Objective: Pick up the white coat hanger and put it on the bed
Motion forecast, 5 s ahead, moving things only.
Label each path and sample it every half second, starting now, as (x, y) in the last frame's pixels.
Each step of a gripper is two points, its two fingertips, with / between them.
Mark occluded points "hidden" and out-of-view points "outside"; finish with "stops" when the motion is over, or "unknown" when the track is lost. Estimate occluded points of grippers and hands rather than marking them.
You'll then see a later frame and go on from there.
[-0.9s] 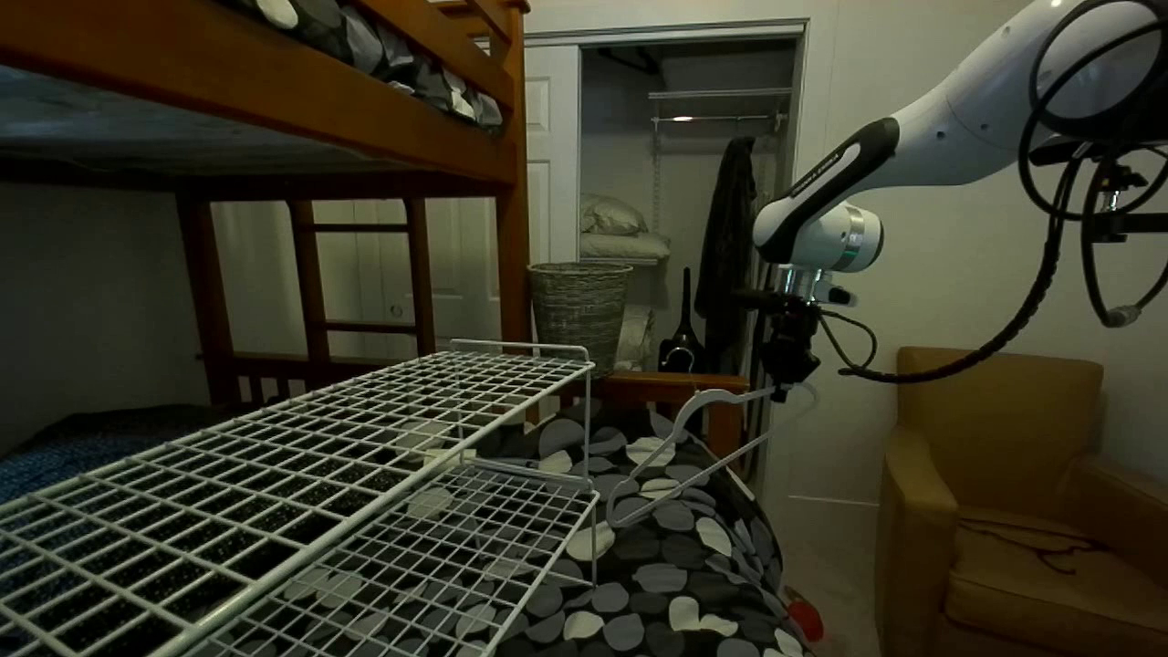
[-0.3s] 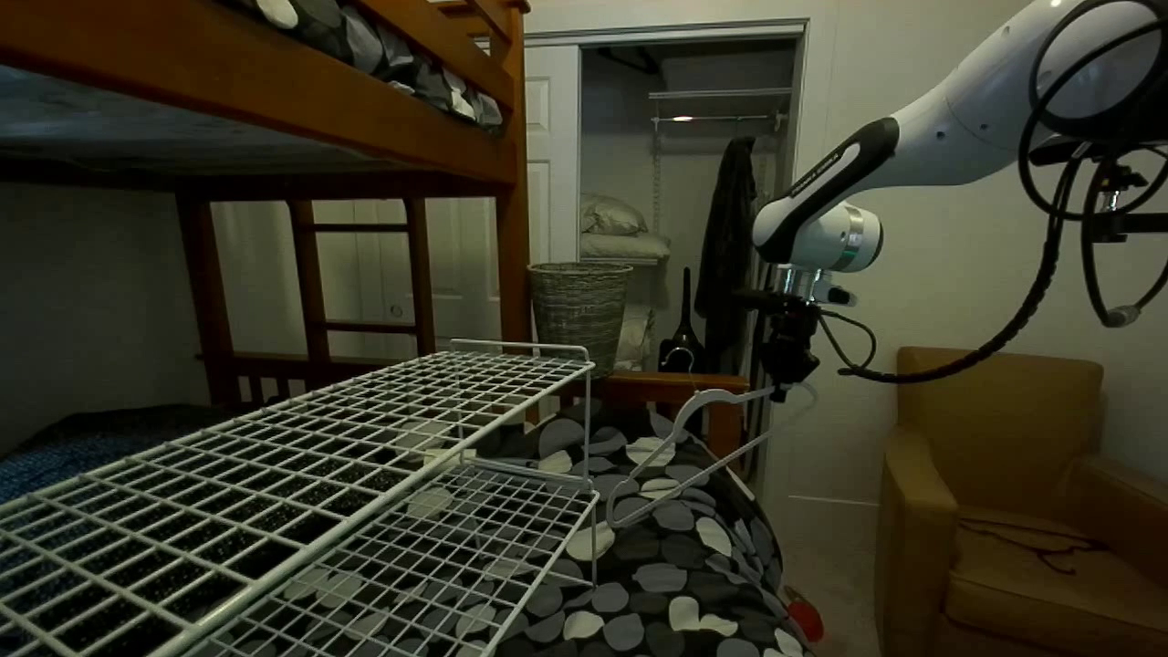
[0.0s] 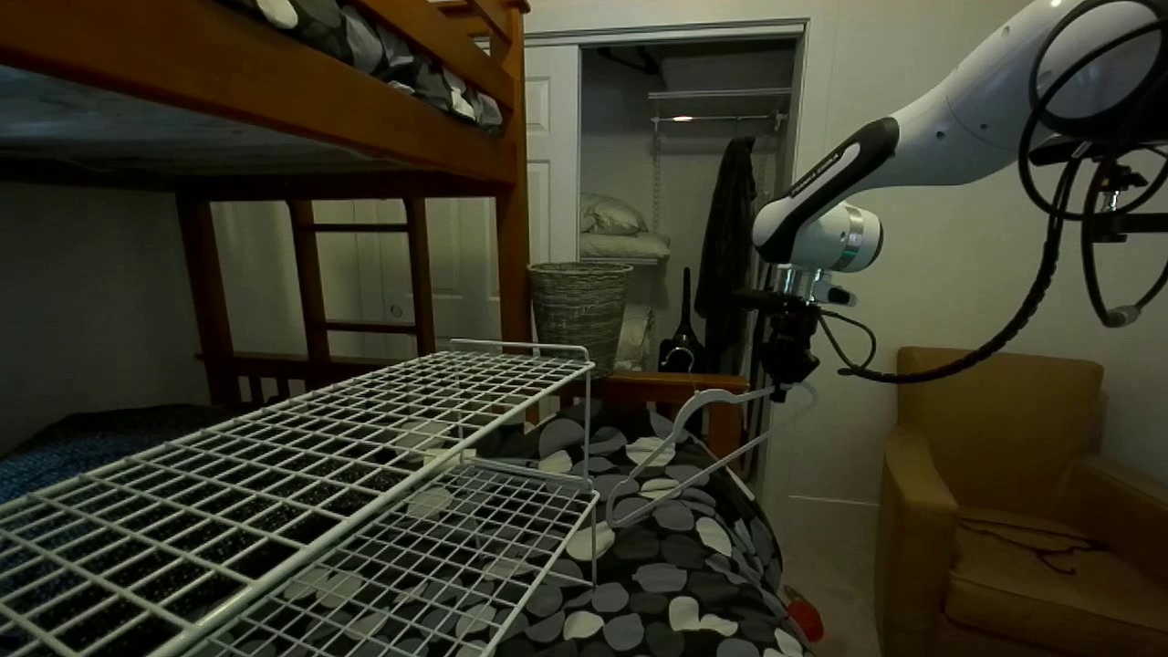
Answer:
white coat hanger: (704, 443) (699, 444) (690, 446) (671, 450) (653, 454) (644, 464) (640, 480) (636, 497) (638, 506) (653, 537) (657, 546)
gripper: (780, 403)/(779, 403) (772, 405)/(770, 404) (768, 406)/(767, 405) (744, 413)/(743, 412) (720, 426)/(719, 426) (702, 435)/(702, 434) (693, 460)/(692, 459) (694, 478)/(692, 477) (699, 491)/(697, 490) (712, 505)/(697, 494) (724, 505)/(690, 482)

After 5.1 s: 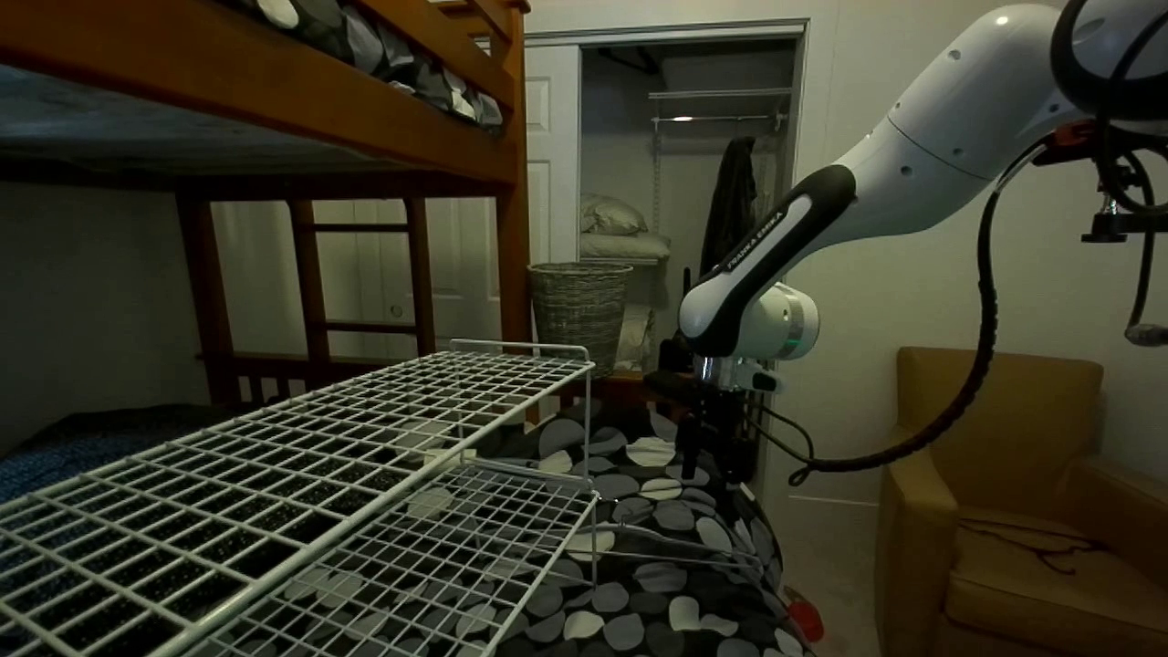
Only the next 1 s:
gripper: (725, 505)/(689, 481) (735, 468)/(693, 446) (756, 398)/(702, 383)

